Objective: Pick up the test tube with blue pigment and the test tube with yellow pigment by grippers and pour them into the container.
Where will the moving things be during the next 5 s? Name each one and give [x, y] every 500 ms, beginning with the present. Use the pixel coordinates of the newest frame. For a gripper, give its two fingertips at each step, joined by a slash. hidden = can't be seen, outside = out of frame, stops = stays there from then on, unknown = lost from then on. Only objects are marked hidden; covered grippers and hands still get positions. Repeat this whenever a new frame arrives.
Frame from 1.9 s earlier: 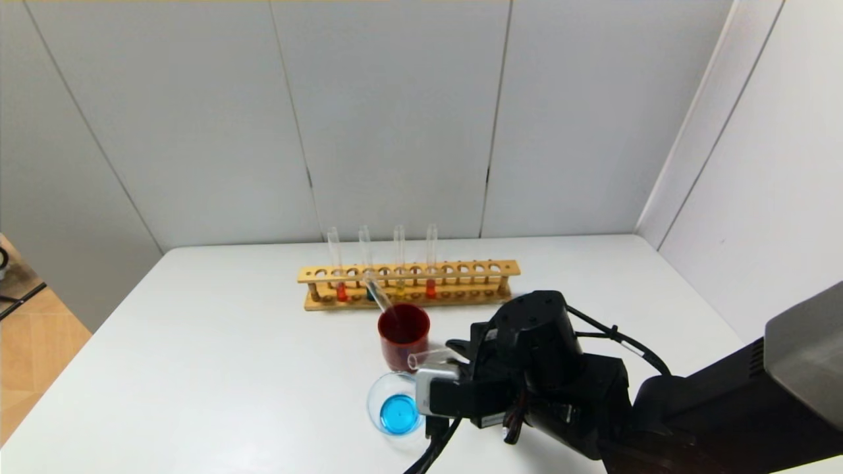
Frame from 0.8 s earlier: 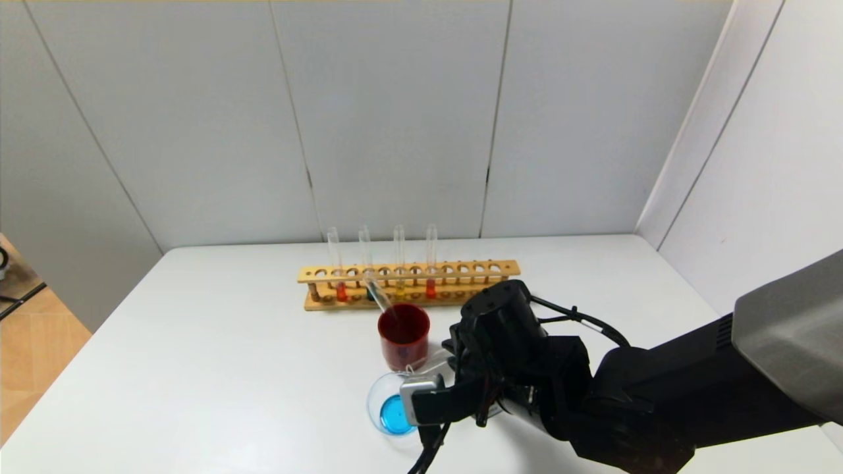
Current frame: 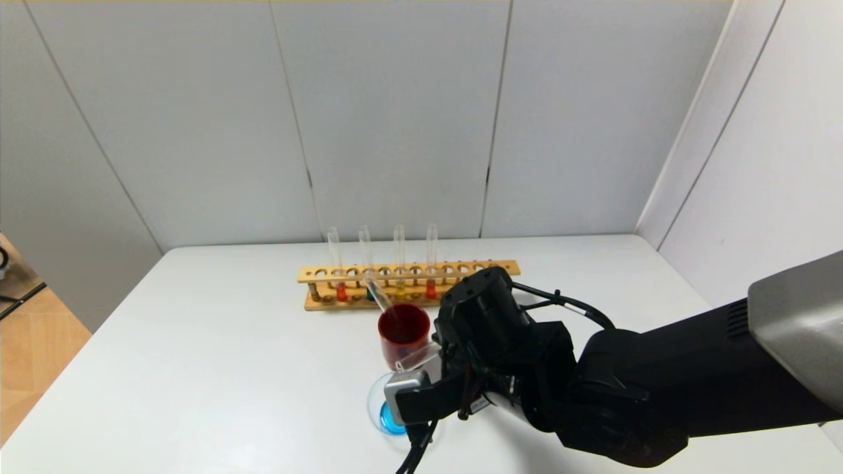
test tube with yellow pigment: [447, 342] [444, 345] [443, 353] [442, 358] [441, 357] [441, 352] [437, 347] [435, 346] [433, 345] [431, 345] [416, 348]

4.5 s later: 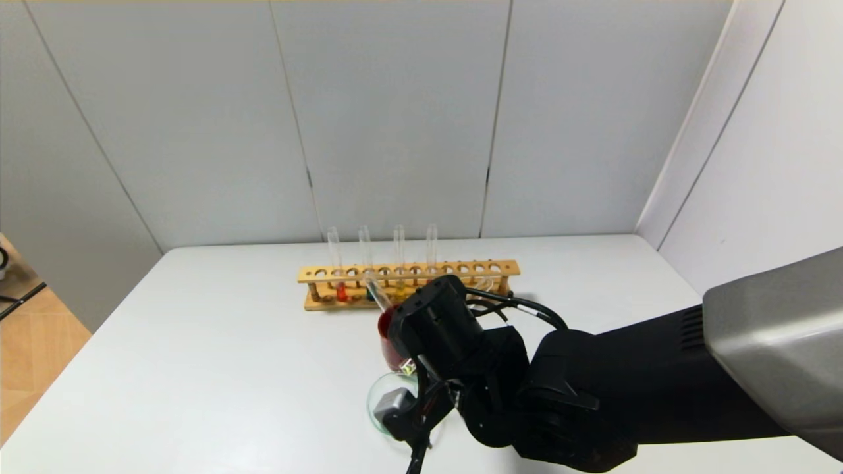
test tube with yellow pigment: [432, 345] [417, 348] [401, 352] [403, 317] [426, 260] [423, 264] [415, 284] [409, 301] [409, 308] [413, 311] [417, 313]
robot's right gripper: [439, 334]/[432, 326] [432, 337]/[427, 327] [390, 362]/[391, 349] [375, 306]/[385, 297] [430, 229]/[441, 226] [421, 250]/[432, 248] [407, 274]/[417, 272] [406, 290]/[415, 287] [401, 302]/[411, 299] [393, 315]/[414, 306] [377, 317]/[430, 293]

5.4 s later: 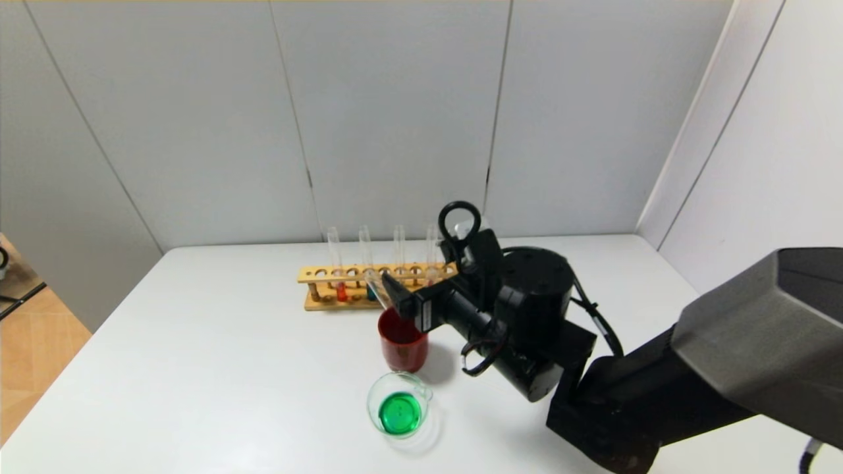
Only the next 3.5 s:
robot's right gripper: [391, 268]/[452, 248] [544, 110]/[635, 85] outside outside outside outside outside outside

